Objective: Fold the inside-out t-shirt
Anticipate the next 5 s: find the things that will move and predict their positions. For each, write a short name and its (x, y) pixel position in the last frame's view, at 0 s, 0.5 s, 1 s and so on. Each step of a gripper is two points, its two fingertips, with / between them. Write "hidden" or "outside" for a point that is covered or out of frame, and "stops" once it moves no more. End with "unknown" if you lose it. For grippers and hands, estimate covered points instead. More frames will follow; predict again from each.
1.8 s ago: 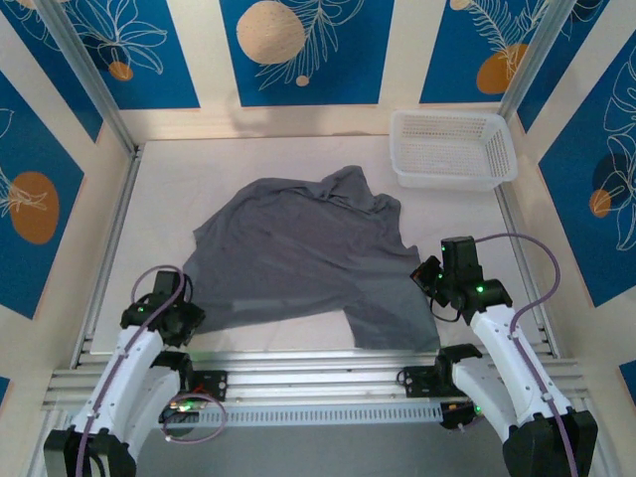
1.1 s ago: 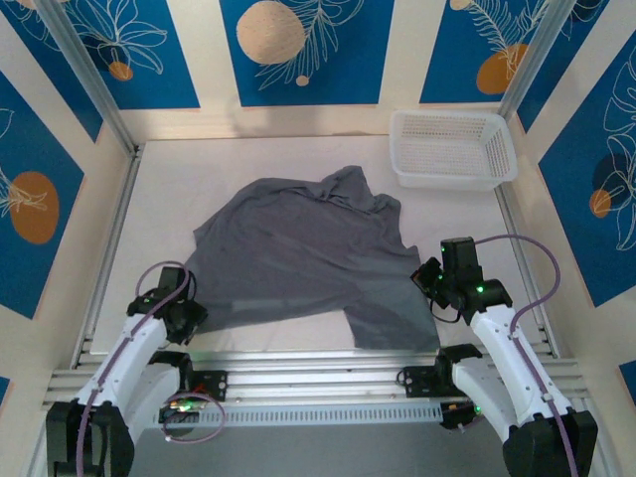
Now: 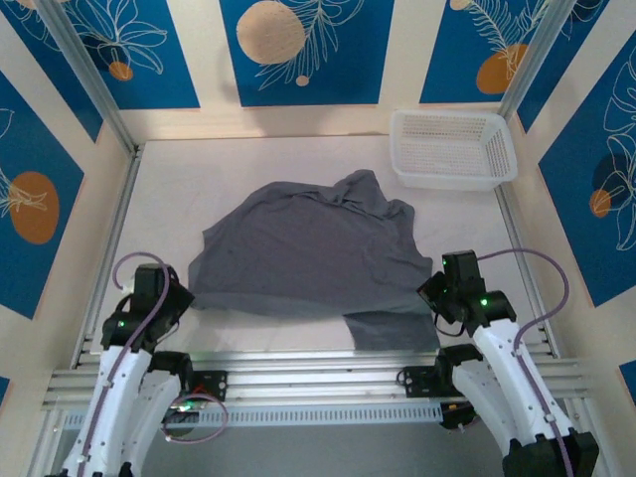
grey t-shirt: (316, 257) (314, 243) (313, 243) (312, 243) (309, 246) (307, 250) (304, 254) (301, 259) (307, 287) stops
robot's left gripper: (180, 298)/(180, 297) (178, 256)/(178, 255) (180, 254)/(180, 254) (187, 254)/(193, 249) (226, 258)/(226, 258) (197, 298)/(197, 298) (221, 245)/(221, 244) (226, 256)/(226, 255) (204, 245)/(211, 240) (200, 262)/(212, 255) (207, 265)/(208, 264)
robot's right gripper: (429, 292)/(429, 292) (424, 246)/(424, 247) (416, 234)/(417, 234) (407, 224)/(414, 230) (394, 263)/(396, 265) (400, 308)/(400, 308) (354, 241)/(355, 241) (357, 263)/(358, 263) (374, 286)/(376, 287) (373, 276)/(377, 278) (372, 279)/(377, 282)

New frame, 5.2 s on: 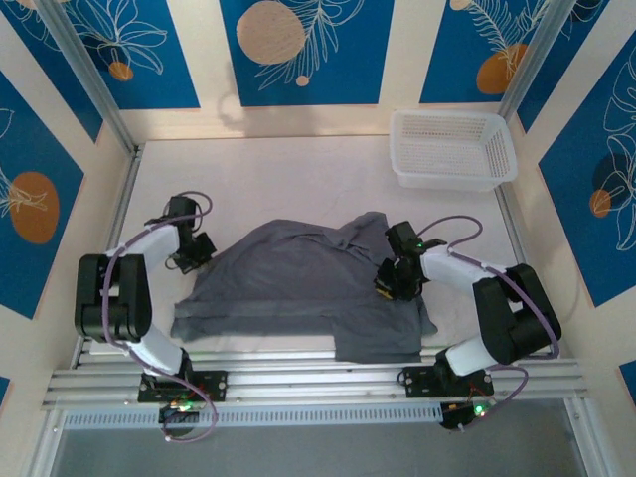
robot's left gripper: (206, 261)/(206, 260) (189, 242)/(189, 242) (180, 250)/(192, 240) (217, 256)/(236, 249) (225, 257)/(244, 252) (226, 253)/(246, 248) (225, 254)/(245, 249) (227, 256)/(247, 252) (228, 258)/(248, 255) (199, 250)/(220, 242) (189, 255)/(206, 244)
robot's right gripper: (381, 290)/(384, 291) (382, 288)/(384, 290) (381, 283)/(384, 286) (368, 237)/(389, 242) (353, 243)/(378, 241) (328, 236)/(342, 233) (339, 204)/(340, 204) (350, 181)/(368, 181) (380, 217)/(398, 221) (381, 228)/(382, 229) (379, 229)/(380, 230)

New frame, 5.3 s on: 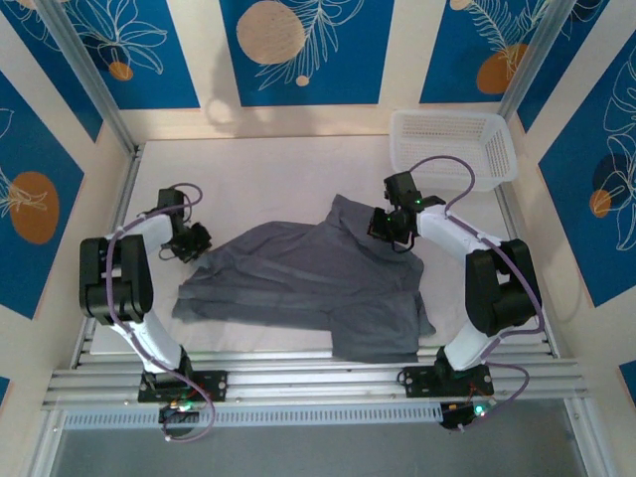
grey t-shirt: (318, 281) (312, 280) (308, 281) (310, 284) (310, 284) (310, 284) (307, 282) (302, 277) (299, 273) stops
robot's left gripper: (206, 250)/(208, 248) (184, 227)/(184, 227) (179, 242)/(179, 242) (168, 256)/(180, 246) (187, 261)/(201, 251) (191, 254)/(202, 247) (196, 236)/(196, 236) (198, 216)/(199, 216) (198, 189)/(198, 188) stops
robot's right gripper: (375, 232)/(375, 232) (391, 230)/(391, 230) (405, 230)/(405, 231) (407, 247)/(411, 249) (401, 246)/(404, 249) (398, 245)/(402, 248) (396, 243)/(400, 246) (395, 228)/(398, 230) (408, 213)/(409, 214) (389, 235)/(401, 242) (390, 231)/(390, 231)

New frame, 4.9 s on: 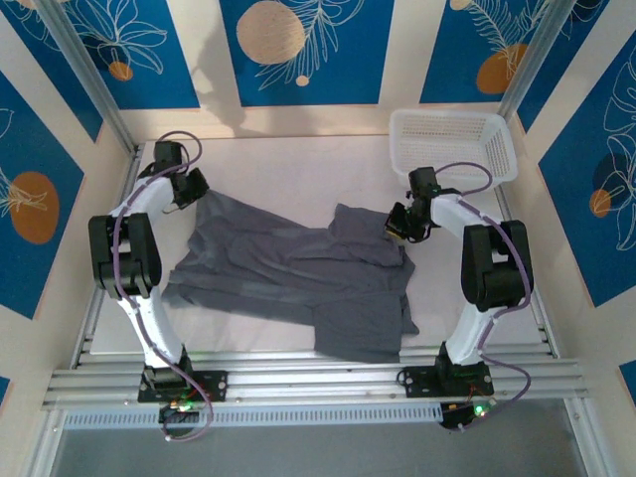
grey t-shirt: (300, 273) (297, 268) (295, 264) (299, 273) (303, 285) stops
robot's left gripper: (203, 191)/(203, 191) (199, 174)/(200, 174) (194, 179)/(194, 179) (185, 227)/(185, 227) (178, 244)/(180, 243) (188, 231)/(201, 221) (206, 251)/(220, 244) (207, 252)/(221, 245) (209, 252)/(223, 246) (214, 251)/(228, 245) (214, 251)/(229, 245)
robot's right gripper: (390, 231)/(390, 231) (396, 200)/(396, 200) (396, 191)/(397, 192) (403, 236)/(403, 237) (401, 271)/(405, 273) (400, 239)/(413, 247) (396, 250)/(410, 258) (401, 259)/(402, 260) (357, 297)/(366, 299) (388, 343)/(408, 353) (380, 340)/(390, 348)

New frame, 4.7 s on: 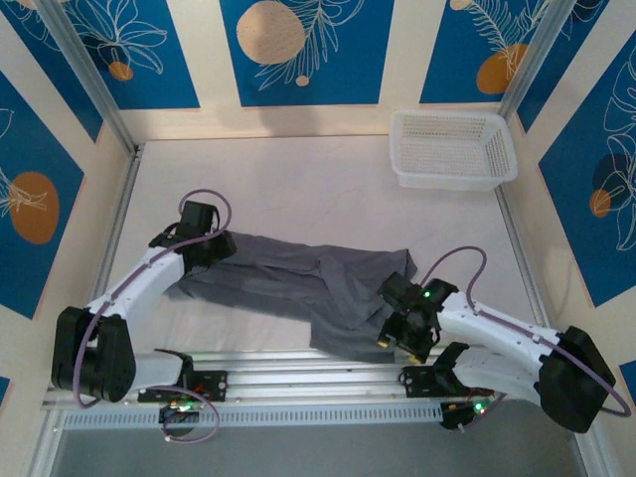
grey t-shirt: (304, 287) (306, 288) (303, 284) (300, 280) (295, 275) (283, 261) (278, 255) (278, 255) (278, 255) (278, 255) (281, 260)
robot's left gripper: (214, 251)/(229, 245) (214, 251)/(228, 245) (215, 253)/(230, 247) (227, 272)/(227, 272) (247, 239)/(247, 239) (276, 185)/(277, 185) (237, 169)/(250, 165) (230, 277)/(246, 270) (235, 331)/(251, 321) (247, 331)/(255, 326) (256, 333)/(256, 333)
robot's right gripper: (387, 344)/(411, 355) (386, 345)/(386, 345) (363, 249)/(367, 257) (384, 267)/(384, 268) (371, 287)/(371, 287) (289, 308)/(289, 308) (300, 282)/(317, 284) (324, 304)/(338, 308) (317, 314)/(318, 315) (320, 312)/(320, 312) (325, 321)/(325, 321)

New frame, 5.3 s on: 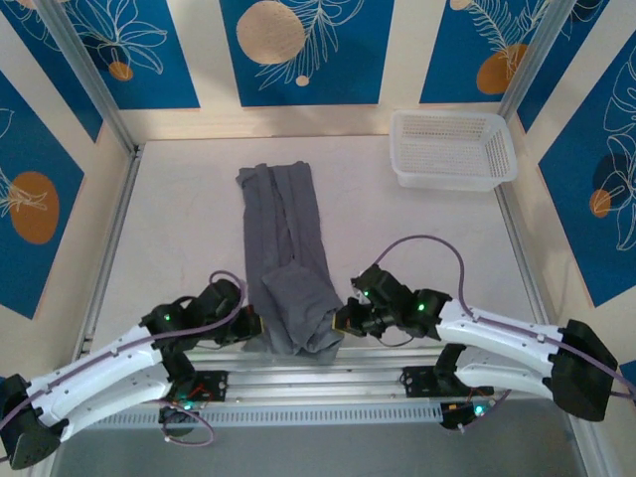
grey t-shirt: (286, 267) (280, 226) (273, 212) (272, 211) (278, 235) (287, 271) (289, 277) (289, 274) (288, 267) (286, 256) (280, 238)
robot's left gripper: (260, 326)/(260, 326) (239, 234)/(239, 234) (226, 184)/(245, 172) (217, 246)/(238, 235) (241, 263)/(241, 263) (219, 299)/(248, 288) (219, 273)/(238, 264) (233, 257)/(242, 252) (236, 231)/(236, 231) (239, 218)/(239, 218) (230, 192)/(249, 186)
robot's right gripper: (335, 324)/(335, 324) (315, 221)/(316, 221) (305, 165)/(323, 171) (305, 247)/(322, 251) (316, 256)/(316, 256) (330, 276)/(344, 278) (305, 240)/(319, 237) (311, 242)/(311, 242) (319, 226)/(320, 226) (313, 209)/(313, 209) (306, 190)/(323, 191)

